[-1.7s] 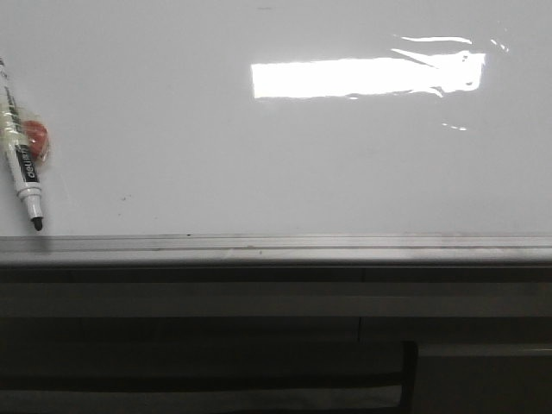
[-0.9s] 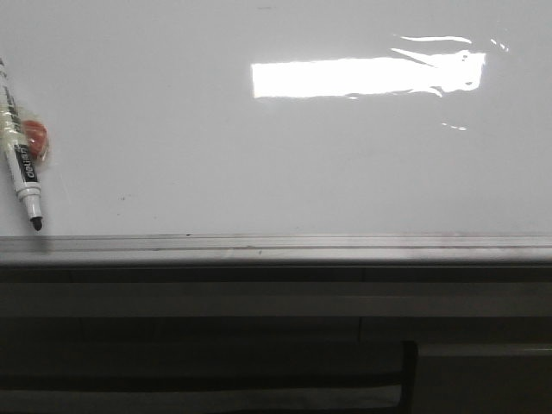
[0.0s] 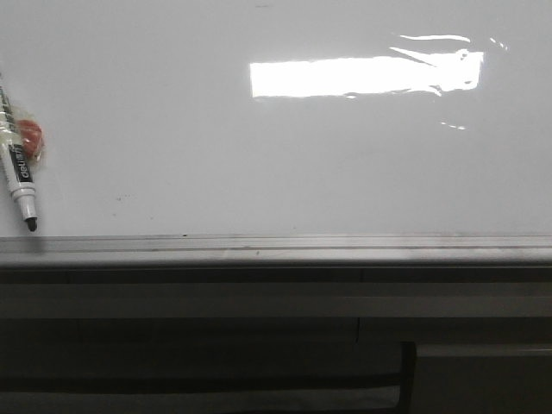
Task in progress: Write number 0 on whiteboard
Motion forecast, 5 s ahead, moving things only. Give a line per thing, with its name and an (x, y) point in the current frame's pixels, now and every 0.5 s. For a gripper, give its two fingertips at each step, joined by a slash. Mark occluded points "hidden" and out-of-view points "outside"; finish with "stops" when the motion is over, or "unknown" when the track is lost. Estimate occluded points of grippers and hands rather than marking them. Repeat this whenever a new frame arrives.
white marker with taped red magnet: (17, 138) (17, 138) (17, 138) (54, 132) (100, 124) (209, 103) (244, 96) (244, 101) (241, 100) (234, 73) (231, 37)
left gripper: outside outside (28, 132)/(0, 168) (66, 152)/(27, 187) (114, 178)/(61, 211) (163, 162)/(176, 207) (183, 147)/(213, 196) (185, 148)/(214, 197) (182, 144)/(210, 189) (156, 96)/(191, 150) (125, 39)/(172, 114)
right gripper: outside outside outside outside outside outside outside outside (233, 83)/(255, 81) (237, 48)/(260, 50) (236, 14)/(259, 17)

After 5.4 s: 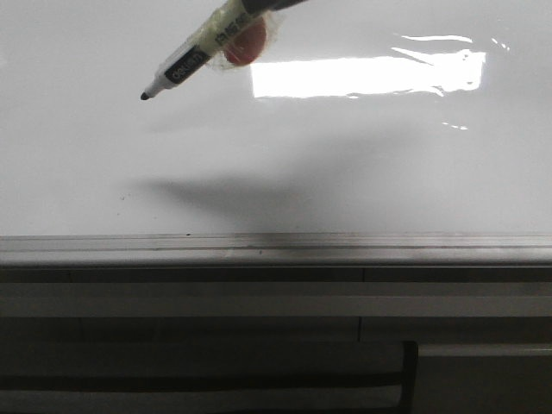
white marker with taped red magnet: (237, 20) (235, 57) (239, 75) hidden (307, 117) (255, 161) (277, 195) (317, 244) (306, 239) (277, 222) (252, 234)
left gripper: outside outside outside outside outside outside outside outside (152, 183)/(136, 317) (188, 198)/(165, 329) (198, 193)/(179, 321)
right gripper: (246, 0)/(267, 2) (235, 34)/(257, 38) (238, 56)/(260, 56) outside (318, 132)/(336, 115) (269, 183)/(273, 144) (310, 227)/(324, 195) (357, 275)/(361, 230) (350, 268)/(351, 223) (323, 252)/(328, 209) (294, 265)/(302, 222)

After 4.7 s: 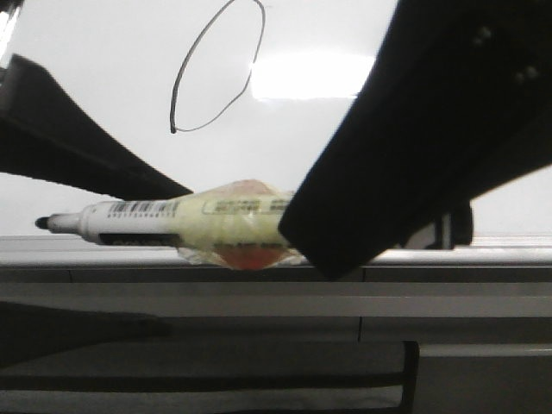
white marker with taped red magnet: (260, 223) (246, 242) (233, 229) (241, 227) (214, 191) (133, 102) (53, 14) (81, 45) (72, 69) (57, 82) (70, 102)
left gripper: (191, 195)/(170, 327) (203, 191)/(185, 317) (193, 202)/(193, 278) (191, 204)/(193, 271) (168, 179)/(172, 232) (114, 115)/(120, 147) (60, 50)/(69, 62) (94, 85)/(93, 51) (95, 111)/(88, 55) (87, 125)/(85, 82) (102, 130)/(102, 97)
right gripper: (306, 254)/(315, 211) (285, 272)/(293, 229) (276, 254)/(285, 214) (284, 253)/(293, 214) (289, 253)/(298, 214) outside outside outside outside outside outside

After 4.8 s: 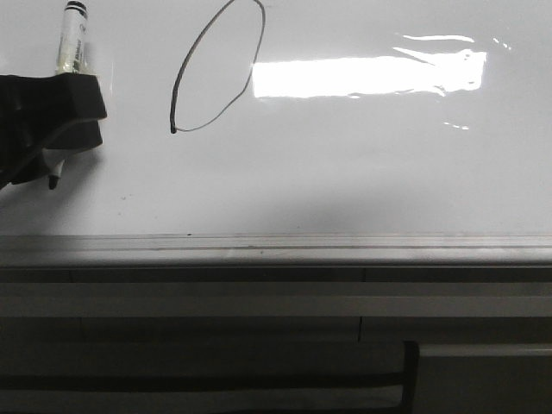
white marker with taped red magnet: (68, 91) (73, 120) (79, 149) (83, 173) stops
left gripper: (98, 134)/(102, 98) (107, 125)/(102, 96) (116, 117)/(103, 93) (118, 109)/(101, 92) (91, 102)/(89, 102) outside outside outside (12, 99)/(20, 91) (7, 150)/(14, 142) outside

